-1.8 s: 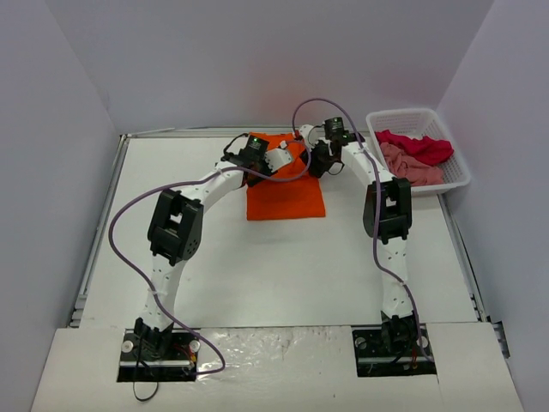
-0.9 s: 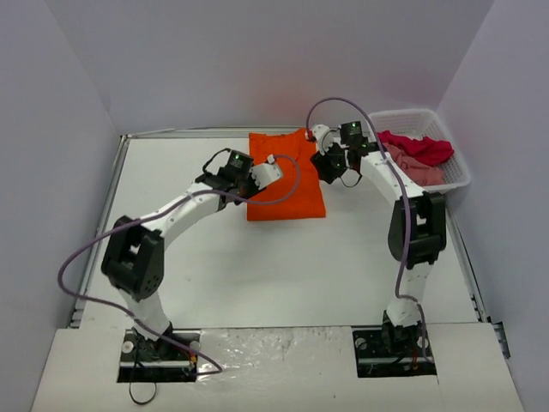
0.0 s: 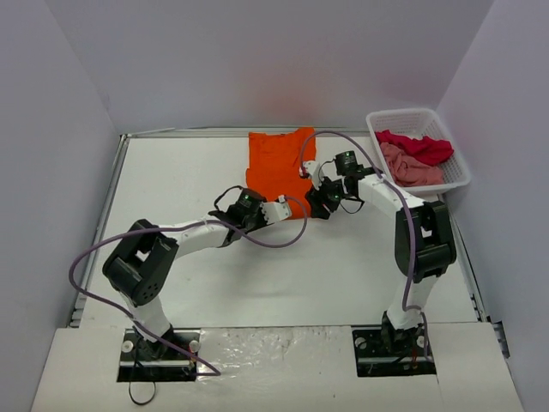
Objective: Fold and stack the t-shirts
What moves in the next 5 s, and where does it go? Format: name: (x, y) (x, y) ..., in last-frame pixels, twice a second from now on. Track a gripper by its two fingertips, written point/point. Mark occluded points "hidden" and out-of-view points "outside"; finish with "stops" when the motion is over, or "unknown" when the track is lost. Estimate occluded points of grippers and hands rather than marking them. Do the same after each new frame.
orange t-shirt: (284, 176) (284, 176) (284, 176) (284, 176) (284, 176) (284, 176) (284, 176) (284, 177) (283, 178) (285, 179) (285, 191)
robot's left gripper: (249, 213)/(252, 219) (251, 216)/(253, 222) (252, 219)/(252, 220) (253, 220)/(253, 220) (254, 220)/(254, 220) (255, 220)/(255, 220) (255, 222)/(255, 222) (254, 223)/(254, 223) (252, 223)/(252, 223) (252, 224)/(252, 224) (255, 233)/(255, 233)
robot's right gripper: (312, 215)/(317, 206) (311, 211)/(315, 202) (312, 211)/(317, 202) (315, 213)/(319, 204) (317, 220)/(321, 210) (318, 224)/(321, 213) (320, 216)/(323, 206) (313, 216)/(315, 211) (312, 218)/(312, 218) (312, 221)/(312, 221) (317, 234)/(317, 234)

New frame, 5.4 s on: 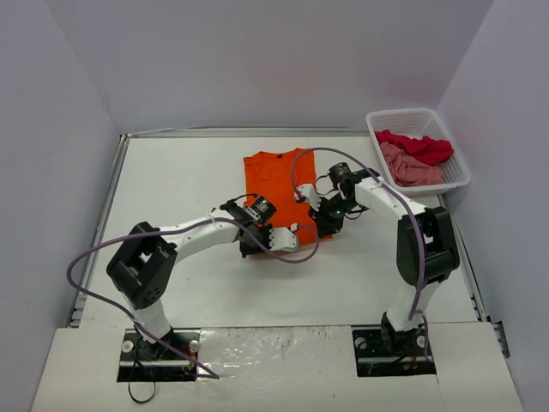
orange t-shirt: (284, 204) (285, 213) (284, 217) (284, 213) (282, 206) (280, 203) (280, 200) stops
robot's left gripper: (253, 253)/(253, 253) (252, 265)/(252, 265) (251, 264)/(251, 264) (248, 240)/(248, 240) (244, 211)/(244, 211) (243, 197)/(243, 197) (242, 182)/(242, 182) (242, 180)/(242, 180) (243, 176)/(243, 176) (242, 172)/(243, 174) (238, 161)/(240, 166)
robot's right gripper: (319, 237)/(319, 237) (319, 251)/(319, 251) (319, 251)/(319, 251) (314, 223)/(314, 223) (311, 197)/(311, 197) (305, 183)/(305, 183) (306, 169)/(306, 169) (304, 167)/(304, 167) (302, 166)/(302, 166) (299, 167)/(303, 161) (298, 167)/(304, 160)

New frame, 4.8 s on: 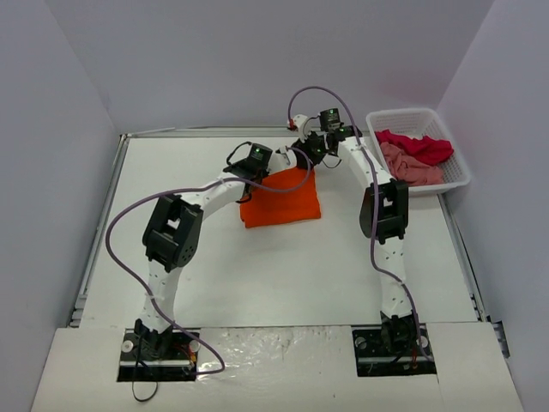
orange t-shirt: (279, 197) (279, 197) (279, 197) (279, 197) (279, 197) (282, 197) (285, 197) (291, 196) stops
robot's left gripper: (239, 167)/(241, 171) (226, 155)/(236, 165) (215, 191)/(225, 197) (217, 197)/(226, 199) (216, 199)/(224, 199) (220, 204)/(228, 203) (224, 204)/(233, 204) (241, 200)/(250, 200) (226, 199)/(235, 198) (214, 192)/(223, 190) (214, 192)/(223, 190)
robot's right gripper: (298, 167)/(303, 159) (309, 168)/(315, 160) (345, 166)/(349, 164) (311, 153)/(311, 153) (282, 190)/(282, 190) (284, 202)/(284, 202) (288, 203)/(288, 203) (298, 203)/(299, 202) (282, 203)/(286, 195) (275, 221)/(277, 211) (271, 227)/(273, 216)

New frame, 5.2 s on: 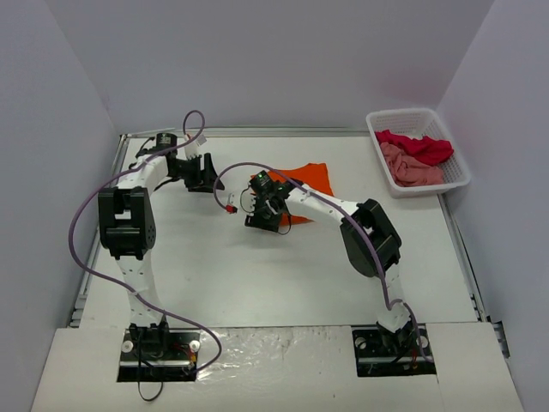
orange t-shirt: (294, 196) (294, 196) (294, 196) (291, 193) (287, 194) (286, 195) (286, 195) (285, 195) (283, 197) stops
robot's left gripper: (214, 193)/(223, 190) (215, 194)/(224, 191) (216, 195)/(225, 193) (244, 200)/(250, 193) (247, 202)/(252, 193) (251, 205)/(256, 195) (254, 206)/(259, 196) (255, 207)/(260, 198) (258, 205)/(259, 202) stops
robot's right gripper: (268, 227)/(270, 217) (267, 227)/(268, 218) (267, 222)/(267, 222) (264, 206)/(264, 206) (260, 205)/(260, 205) (259, 208)/(259, 208) (257, 205)/(257, 205) (256, 204)/(256, 204) (253, 208)/(253, 208) (249, 226)/(252, 206) (288, 162)/(304, 140)

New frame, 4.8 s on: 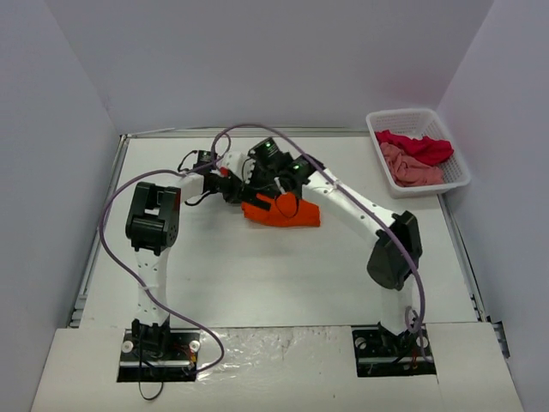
orange t-shirt: (281, 198) (274, 199) (229, 192) (181, 180) (161, 180) (150, 182) (141, 184) stops
robot's left gripper: (257, 201)/(258, 201) (247, 200)/(247, 200) (205, 193)/(205, 193) (152, 180)/(152, 180) (135, 187)/(135, 187) (120, 189)/(121, 189) (111, 189)/(112, 189) (109, 192)/(112, 192) (100, 193)/(111, 193) (93, 184)/(105, 184) (117, 178)/(117, 178)
robot's right gripper: (257, 200)/(265, 177) (340, 185)/(359, 170) (346, 200)/(365, 186) (347, 209)/(366, 196) (348, 212)/(367, 200) (348, 214)/(367, 201) (347, 214)/(367, 201) (346, 216)/(366, 203) stops

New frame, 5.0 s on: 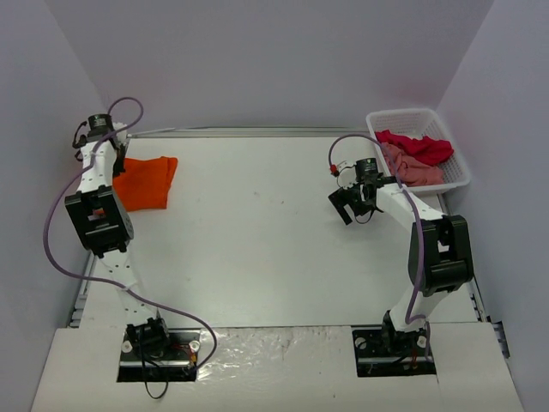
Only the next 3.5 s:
orange t-shirt: (137, 184) (137, 184) (142, 183) (147, 183) (148, 183) (148, 185) stops
robot's left gripper: (113, 178)/(113, 178) (145, 189)/(145, 189) (150, 190)/(150, 190) (165, 188)/(165, 188) (164, 189)/(164, 189) (163, 192)/(163, 192) (155, 190)/(163, 193) (141, 154)/(154, 158)

